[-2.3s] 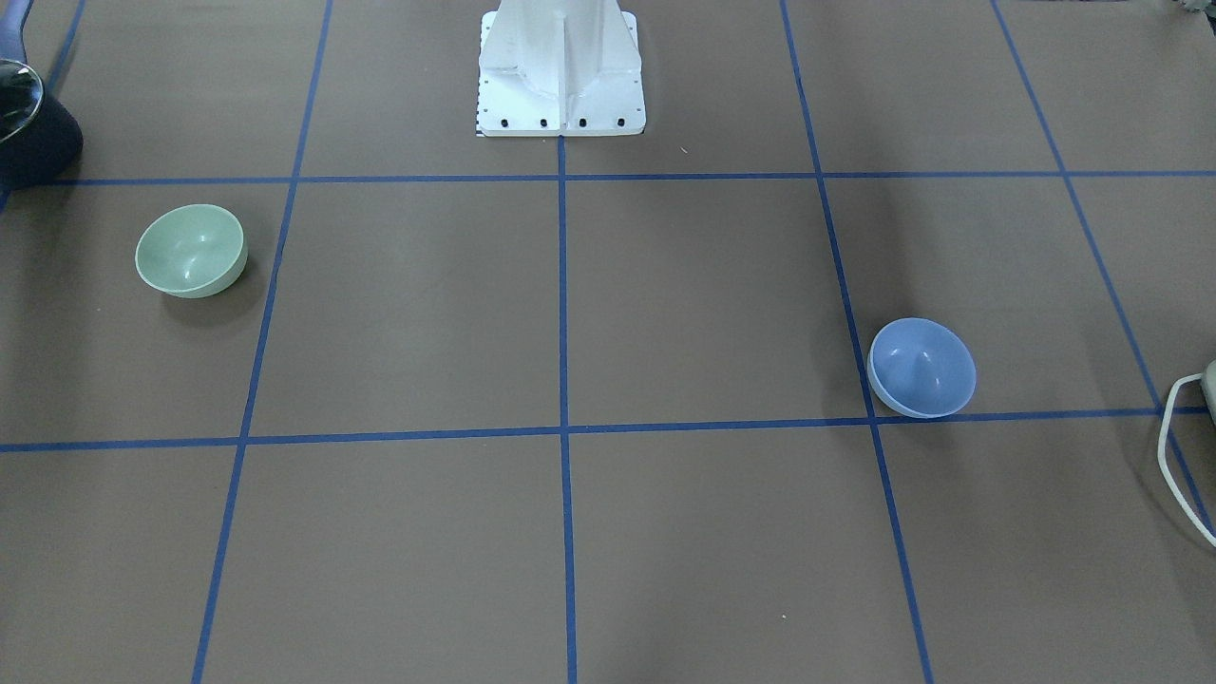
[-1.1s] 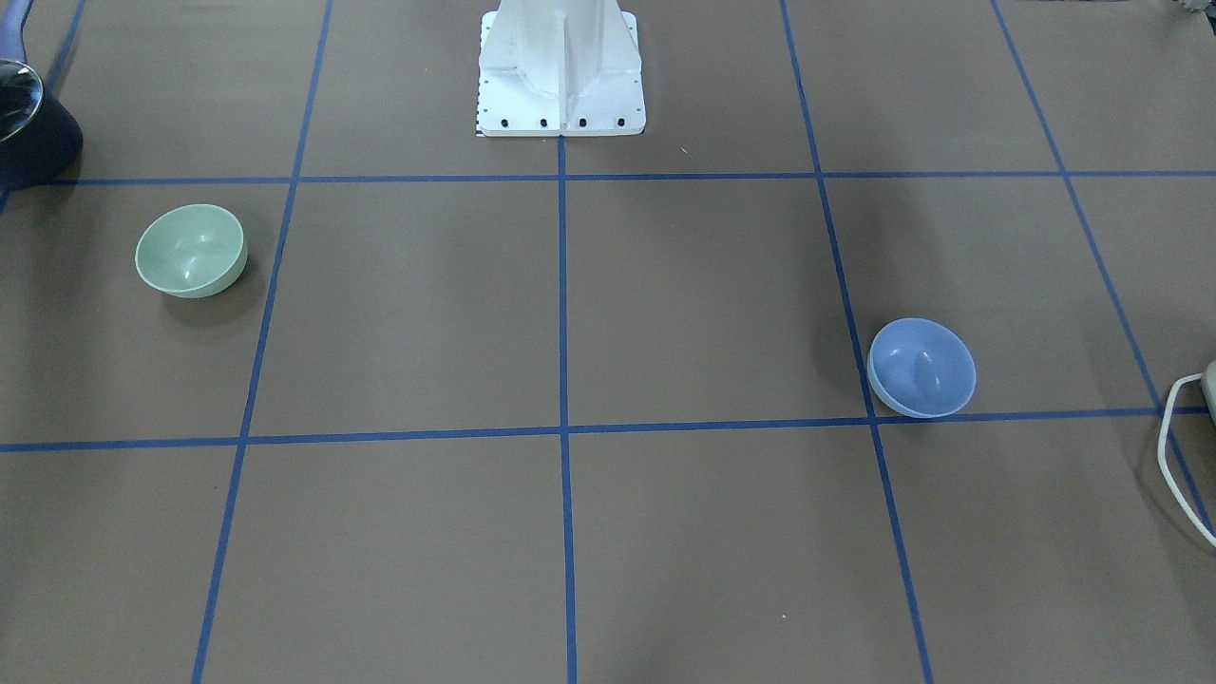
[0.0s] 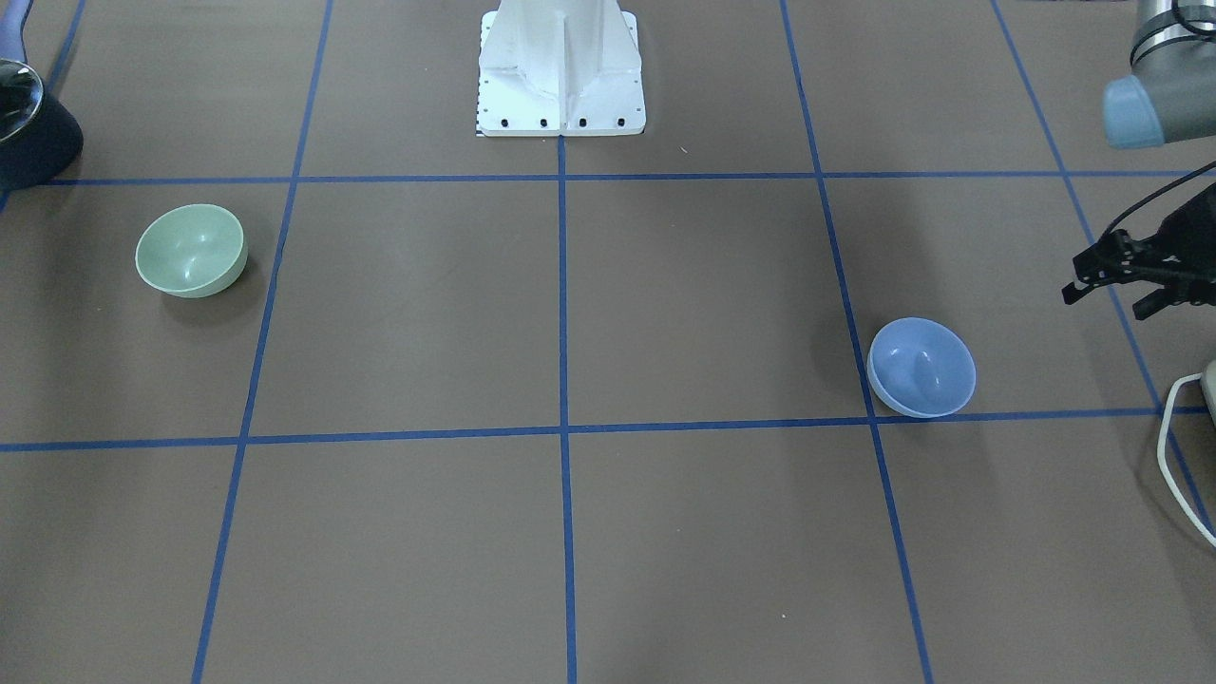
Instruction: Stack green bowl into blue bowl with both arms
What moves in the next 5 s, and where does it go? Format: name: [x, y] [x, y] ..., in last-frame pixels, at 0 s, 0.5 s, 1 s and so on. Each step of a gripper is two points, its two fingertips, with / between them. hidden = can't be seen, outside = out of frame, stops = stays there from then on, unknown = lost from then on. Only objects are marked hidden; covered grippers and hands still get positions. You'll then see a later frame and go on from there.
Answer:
blue bowl: [921, 369] [921, 369] [921, 369] [912, 365] [841, 354] [731, 340] [622, 325] [562, 317] stops
robot's left gripper: [1135, 315]/[1069, 300] [1021, 347]/[961, 339] [995, 374]/[949, 368] [965, 374]/[956, 373] [920, 361]/[917, 361] [728, 333]/[725, 333] [618, 310]/[616, 310] [616, 311]/[613, 311] [610, 312]/[608, 312] [615, 312]/[595, 311] [717, 317]/[649, 314]

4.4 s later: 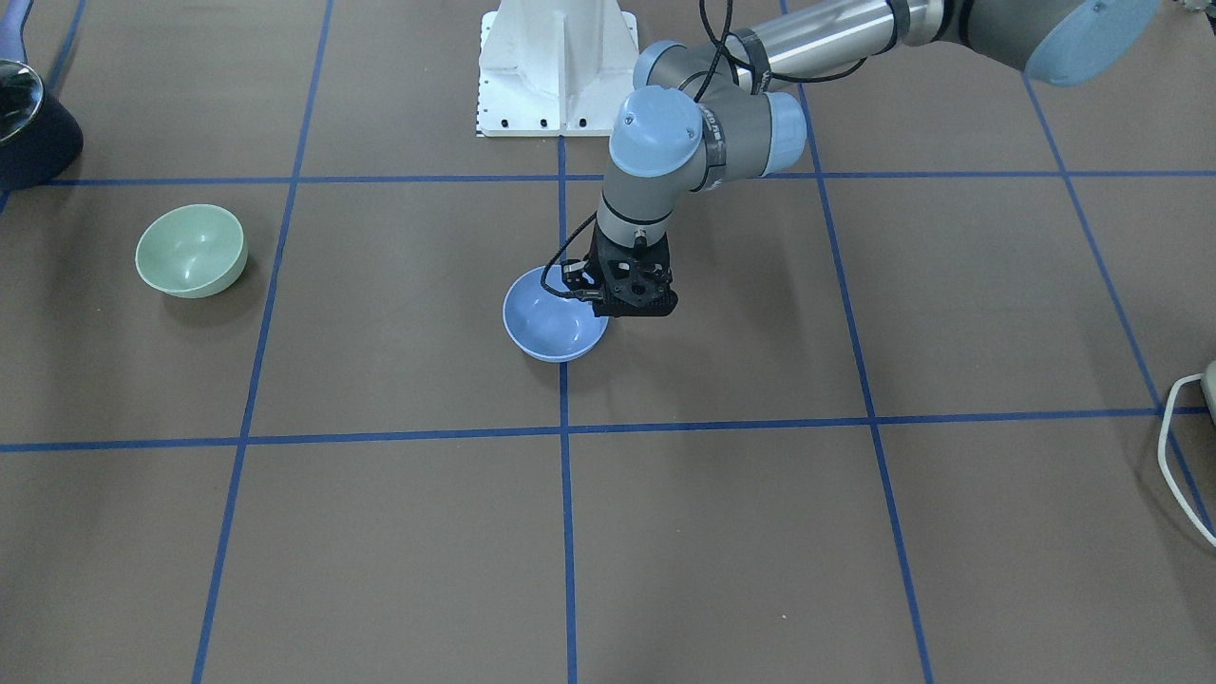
green bowl: [192, 251] [192, 251] [192, 251] [192, 251] [192, 251] [192, 251] [205, 254] [245, 266] [286, 277] [398, 276] [531, 271]
robot's left gripper: [609, 311]/[601, 311] [681, 315]/[618, 313] [896, 336]/[826, 324] [1192, 322]/[1115, 303] outside outside outside outside outside outside outside
robot's right gripper: outside outside outside [74, 261]/outside [149, 252]/[77, 273] [166, 255]/[116, 270] [164, 263]/[148, 268] [157, 266]/[154, 267] [225, 295]/[221, 296] [378, 304]/[374, 304] [501, 279]/[497, 279]

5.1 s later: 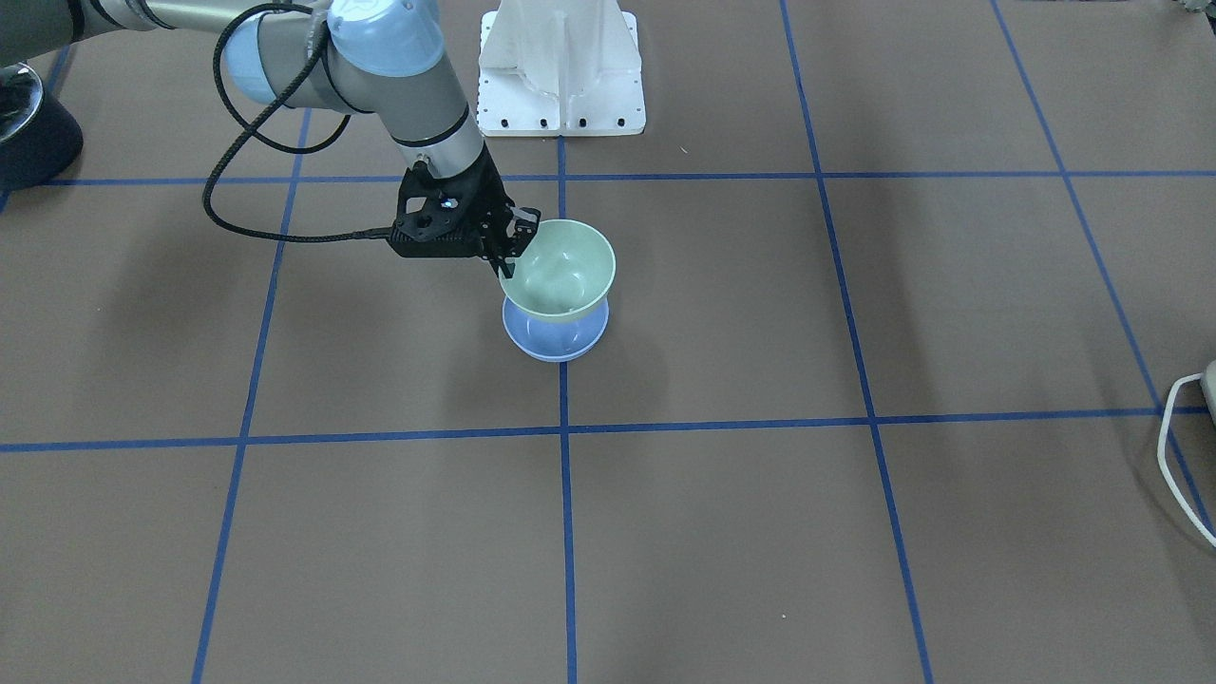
green bowl: [559, 270] [564, 290] [561, 295] [558, 297] [558, 300] [560, 303] [560, 305] stops
robot's right gripper: [511, 279]/[508, 279] [519, 297]/[516, 296] [517, 301]/[514, 301] [513, 304]/[509, 303] [515, 303]/[512, 303] [517, 308]/[513, 308] [516, 311]/[512, 311] [521, 317]/[517, 317] [527, 317]/[506, 317] [544, 311]/[478, 312] [437, 357]/[363, 360]

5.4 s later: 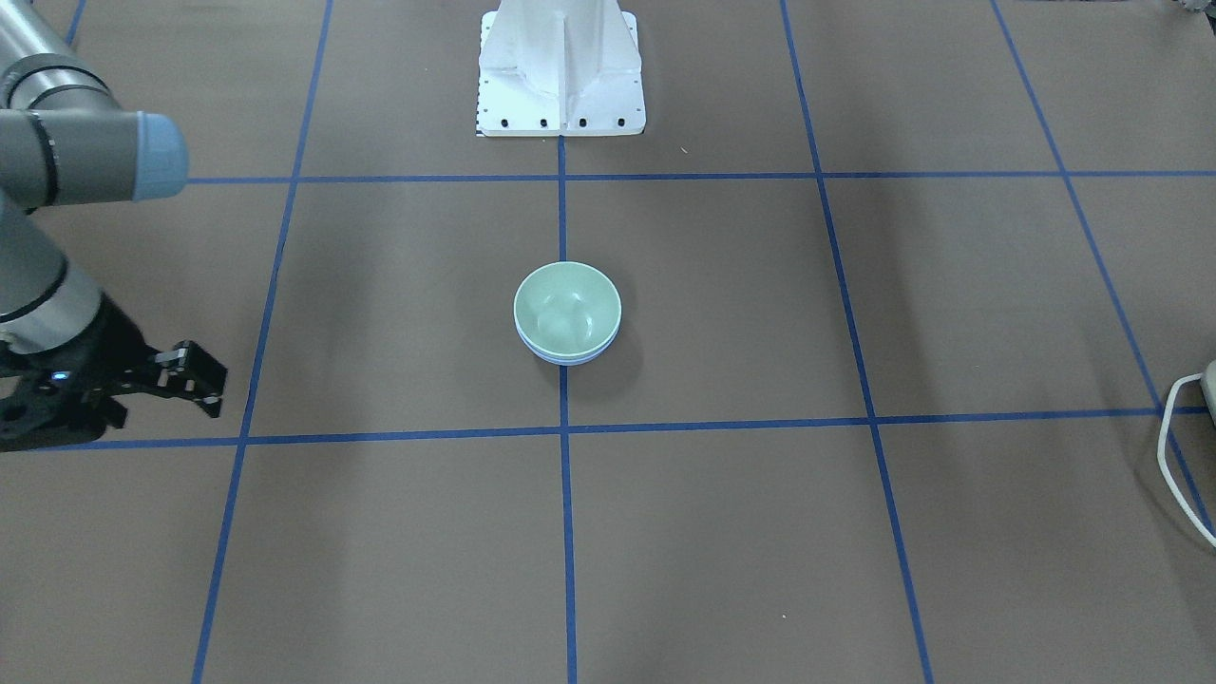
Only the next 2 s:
robot's right gripper: [219, 412]/[132, 421] outside outside outside outside

